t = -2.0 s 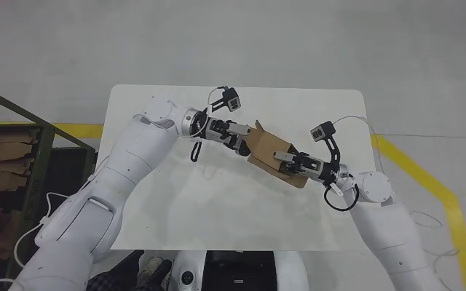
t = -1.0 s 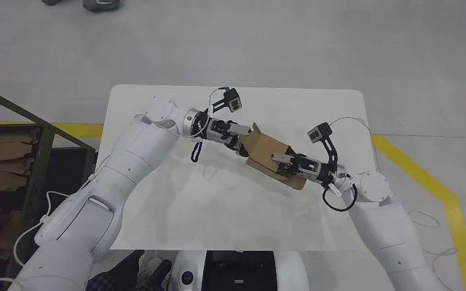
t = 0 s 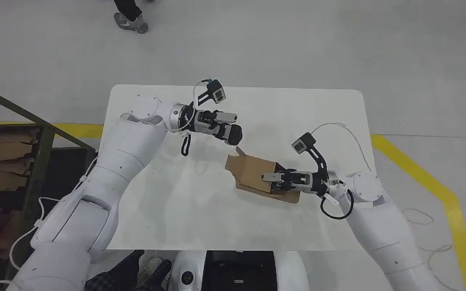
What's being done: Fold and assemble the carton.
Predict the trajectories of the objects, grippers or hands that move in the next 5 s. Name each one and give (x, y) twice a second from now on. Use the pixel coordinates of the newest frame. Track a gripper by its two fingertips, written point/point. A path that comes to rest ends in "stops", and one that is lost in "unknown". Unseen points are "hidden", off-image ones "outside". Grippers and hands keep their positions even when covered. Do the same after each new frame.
brown cardboard carton: (259, 177) (263, 170) (266, 166) (267, 167) stops
robot's left gripper: (241, 137)/(235, 118) (245, 140)/(240, 120) (247, 144)/(242, 124) (247, 146)/(243, 127) (249, 154)/(248, 136) (247, 158)/(245, 139) (244, 159)/(243, 141) (241, 157)/(239, 137) (245, 160)/(243, 141) (248, 160)/(246, 141) (253, 162)/(252, 144)
robot's right gripper: (262, 176)/(262, 176) (265, 166)/(265, 167) (267, 163)/(267, 163) (270, 163)/(270, 163) stops

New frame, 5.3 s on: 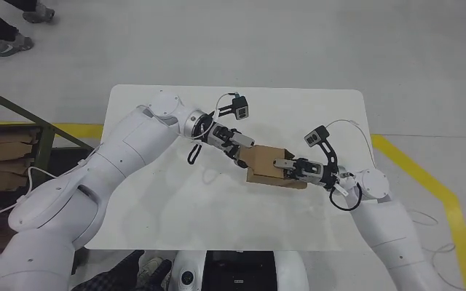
brown cardboard carton: (270, 166) (273, 159) (275, 153) (274, 152) (271, 154) (271, 153) (272, 153) (273, 152) (275, 150) stops
robot's left gripper: (252, 162)/(252, 144) (249, 153)/(247, 133) (246, 151)/(244, 131) (247, 153)/(244, 133) (249, 152)/(247, 132) (240, 144)/(239, 123) (234, 156)/(249, 142) (231, 154)/(252, 142) (232, 153)/(253, 141) stops
robot's right gripper: (273, 162)/(273, 162) (274, 156)/(274, 156) (279, 147)/(279, 147) (280, 145)/(280, 145) (274, 150)/(274, 150) (278, 146)/(278, 147) (277, 148)/(277, 148) (278, 147)/(278, 147) (280, 146)/(280, 146) (282, 141)/(282, 141) (284, 139)/(284, 139)

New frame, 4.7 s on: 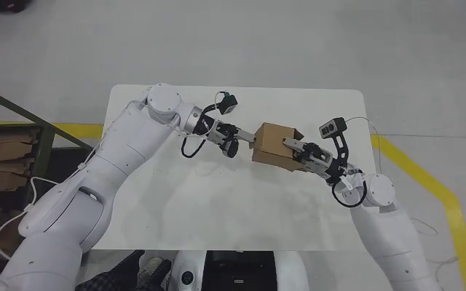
robot's left gripper: (236, 152)/(255, 139) (236, 154)/(255, 142) (238, 154)/(257, 142) (239, 154)/(259, 142) (240, 154)/(260, 142) (242, 154)/(262, 142) (244, 153)/(264, 142) (238, 152)/(258, 140) (234, 139)/(251, 135) (237, 114)/(249, 135) (236, 113)/(248, 139)

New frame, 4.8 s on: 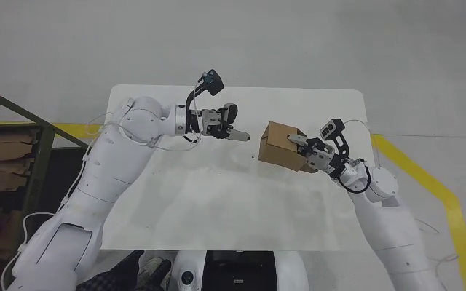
brown cardboard carton: (284, 146) (282, 146) (279, 147) (272, 148) (266, 149) (266, 151) (267, 151) (266, 153) (265, 155) (265, 154) (264, 151)
robot's left gripper: (236, 113)/(248, 139) (233, 113)/(246, 137) (232, 111)/(238, 146) (240, 115)/(245, 156) (244, 119)/(247, 163) (250, 126)/(250, 170) (253, 126)/(252, 170) (256, 129)/(255, 170) (259, 138)/(259, 162) (258, 137)/(259, 161) (253, 134)/(254, 159)
robot's right gripper: (288, 135)/(287, 136) (287, 136)/(286, 136) (282, 136)/(281, 136) (271, 139)/(271, 139) (269, 140)/(269, 140) (267, 143)/(267, 143) (268, 144)/(268, 144) (266, 146)/(266, 146) (265, 146)/(264, 147) (273, 139)/(263, 150) (297, 131)/(280, 146)

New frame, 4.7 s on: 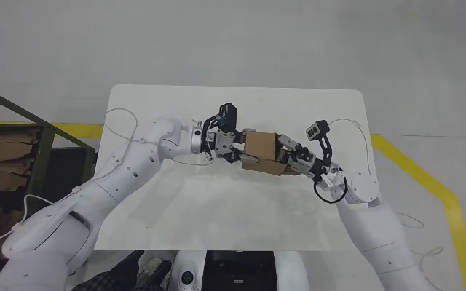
brown cardboard carton: (266, 154) (262, 150) (258, 146) (261, 148) (261, 153) (264, 155) (264, 154) (263, 154) (264, 151) (263, 150) (259, 153)
robot's left gripper: (257, 137)/(258, 161) (251, 134)/(252, 159) (247, 130)/(249, 154) (249, 130)/(251, 157) (252, 134)/(254, 162) (253, 137)/(254, 164) (252, 136)/(253, 164) (252, 135)/(253, 163) (251, 131)/(253, 159) (252, 133)/(254, 162) (251, 135)/(252, 164)
robot's right gripper: (282, 136)/(267, 152) (310, 127)/(292, 142) (284, 155)/(284, 155) (272, 154)/(272, 154) (266, 154)/(265, 154) (286, 136)/(285, 136) (275, 138)/(275, 138) (283, 135)/(283, 135) (296, 149)/(296, 149) (282, 151)/(282, 151) (279, 151)/(279, 151)

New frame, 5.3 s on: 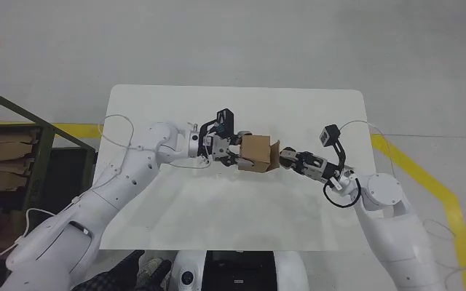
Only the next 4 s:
robot's right gripper: (280, 152)/(279, 152) (277, 153)/(276, 156) (275, 155)/(275, 156) (273, 154)/(273, 155) (270, 152)/(270, 156) (278, 150)/(278, 152) (276, 155)/(276, 155) (271, 155)/(271, 155) (279, 150)/(279, 151)

